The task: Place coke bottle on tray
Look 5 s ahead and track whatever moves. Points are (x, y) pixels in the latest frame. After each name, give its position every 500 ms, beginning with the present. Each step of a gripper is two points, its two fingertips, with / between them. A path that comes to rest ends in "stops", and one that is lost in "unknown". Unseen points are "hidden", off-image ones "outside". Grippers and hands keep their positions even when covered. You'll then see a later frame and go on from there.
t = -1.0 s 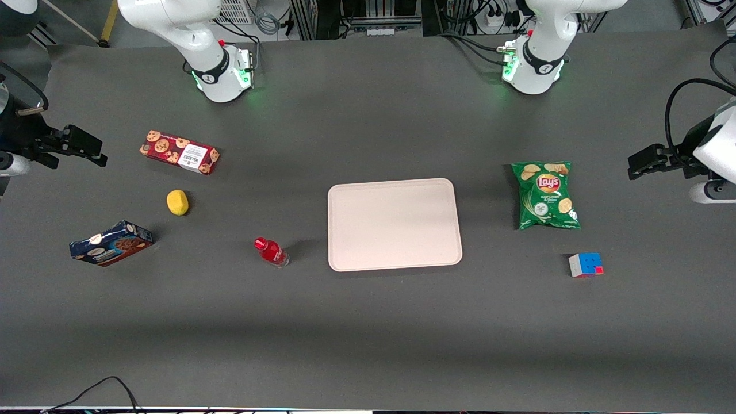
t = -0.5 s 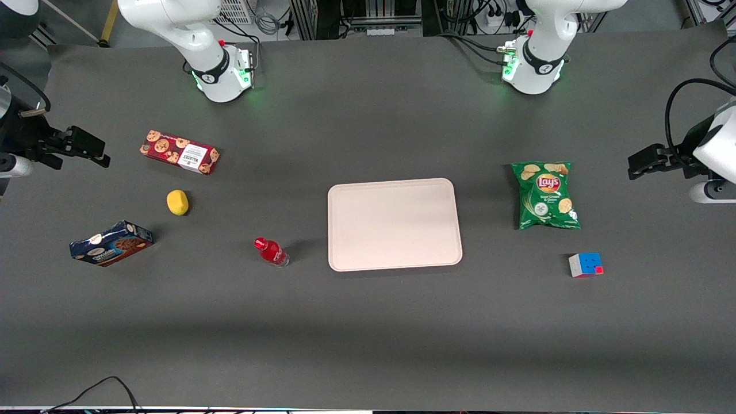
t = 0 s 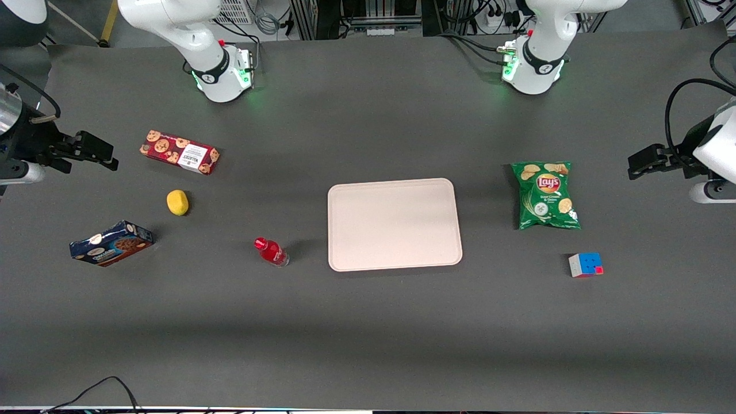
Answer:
red coke bottle: (271, 252) (271, 252) (271, 252) (271, 252) (271, 252) (271, 252) (271, 252) (264, 247) (277, 227) (299, 224) (322, 227)
gripper: (73, 169)/(115, 166) (84, 192)/(130, 187) (180, 238)/(221, 233) (227, 253)/(265, 250) (242, 252)/(276, 249) (245, 246)/(277, 242) (257, 245)/(268, 244) (249, 243)/(261, 242) (253, 210)/(267, 208) (307, 195)/(321, 194) (338, 212)/(351, 212)

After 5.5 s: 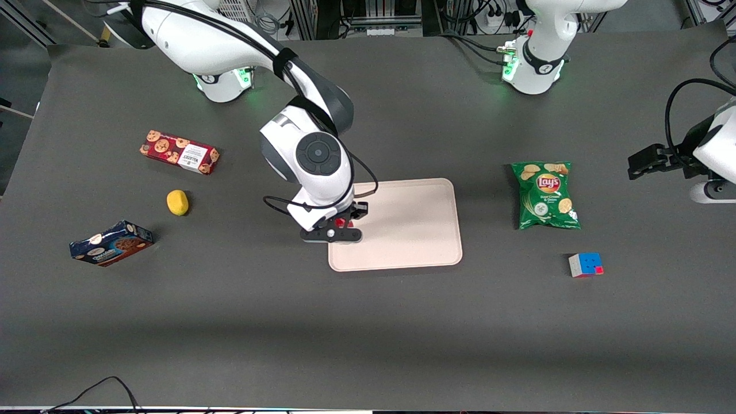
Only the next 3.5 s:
gripper: (336, 220)/(348, 220) (337, 223)/(349, 223) (337, 223)/(348, 224) (328, 225)/(356, 226) (293, 230)/(331, 234) (203, 218)/(246, 220) (107, 211)/(150, 215) (75, 195)/(115, 197)

